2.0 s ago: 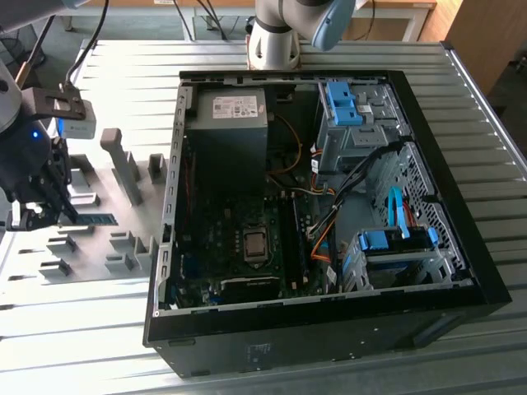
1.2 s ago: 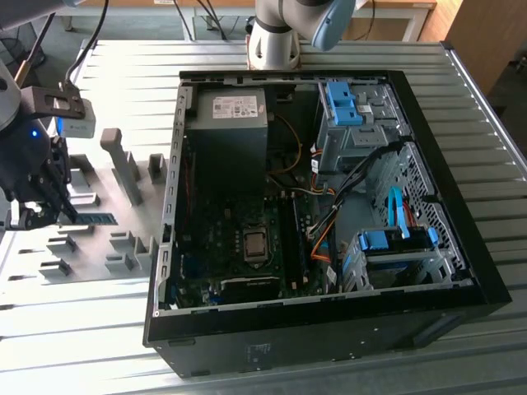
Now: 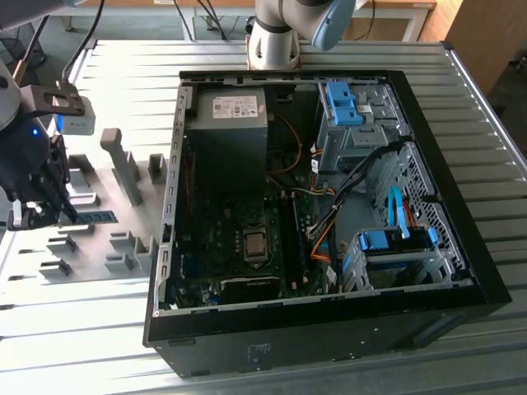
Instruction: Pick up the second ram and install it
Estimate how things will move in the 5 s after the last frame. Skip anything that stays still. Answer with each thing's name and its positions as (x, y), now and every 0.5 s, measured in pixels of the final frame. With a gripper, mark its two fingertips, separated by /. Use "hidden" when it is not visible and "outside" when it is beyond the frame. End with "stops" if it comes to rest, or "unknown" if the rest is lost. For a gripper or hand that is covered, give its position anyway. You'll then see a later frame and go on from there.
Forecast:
RAM stick: (77, 218) (76, 216) (74, 213) (72, 210) (69, 207) (67, 204) (64, 202) (62, 199) (59, 196) (56, 193) (53, 190)
robot gripper: (72, 221)/(73, 216) (70, 218)/(71, 214) (68, 216)/(69, 211) (66, 213)/(67, 209) (63, 210)/(64, 206) (61, 208)/(62, 204) (59, 205)/(59, 201) (56, 202)/(57, 198) (53, 199)/(54, 195) (50, 196)/(51, 192) (47, 194)/(48, 190)

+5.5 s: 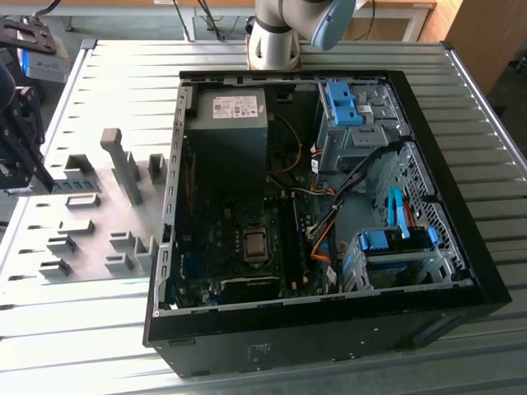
RAM stick: (50, 187) (47, 184) (44, 179) (41, 176) (38, 172) (35, 167) (32, 163) (28, 158) (23, 153) (19, 148) (16, 143)
robot gripper: (44, 191)/(45, 187) (41, 188)/(42, 184) (38, 184)/(39, 179) (35, 179)/(36, 175) (32, 175)/(32, 171) (28, 170)/(29, 166) (25, 165)/(26, 161) (21, 161)/(22, 156) (16, 156)/(18, 151) (13, 151)/(14, 146) (9, 147)/(11, 142)

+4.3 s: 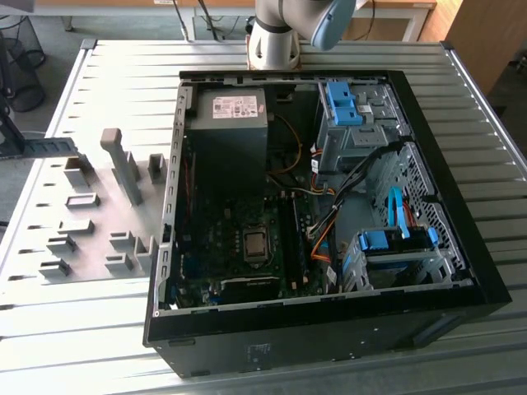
RAM stick: (21, 150) (18, 145) (15, 141) (16, 140) (17, 140) (20, 140) (22, 140) (24, 140) (26, 140) stops
robot gripper: (14, 153)/(16, 148) (11, 149)/(12, 144) (7, 145)/(9, 140) (8, 144)/(10, 139) (10, 144)/(12, 139) (12, 144)/(14, 139) (15, 144)/(17, 139) (18, 144)/(19, 139) (20, 144)/(21, 139) stops

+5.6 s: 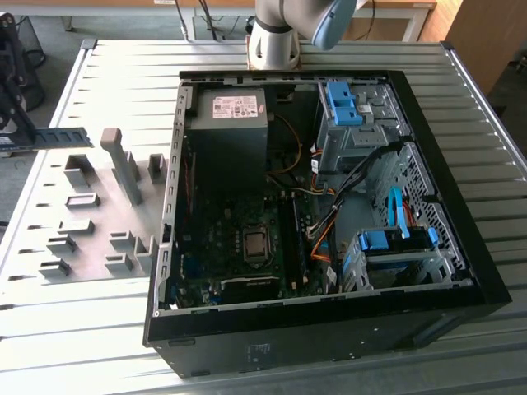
RAM stick: (31, 139) (33, 139) (35, 139) (38, 139) (40, 139) (42, 139) (45, 139) (48, 138) (50, 138) (53, 138) (56, 138)
robot gripper: (26, 143)/(27, 138) (28, 143)/(29, 138) (30, 143)/(31, 138) (31, 143)/(33, 138) (33, 143)/(35, 138) (36, 143)/(37, 138) (38, 143)/(40, 138) (41, 142)/(43, 137) (44, 142)/(45, 137) (47, 142)/(48, 137) (49, 142)/(51, 137)

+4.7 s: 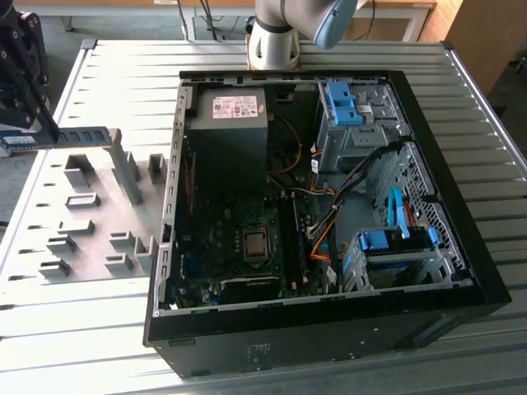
RAM stick: (54, 138) (57, 138) (59, 138) (62, 138) (66, 138) (74, 138) (84, 137) (94, 137) (105, 136) (116, 136) (126, 135)
robot gripper: (48, 142)/(49, 137) (50, 142)/(52, 137) (53, 142)/(54, 137) (55, 142)/(57, 137) (60, 141)/(62, 136) (67, 141)/(69, 136) (77, 140)/(79, 135) (88, 140)/(89, 135) (99, 139)/(100, 134) (110, 139)/(111, 134) (121, 139)/(122, 134)

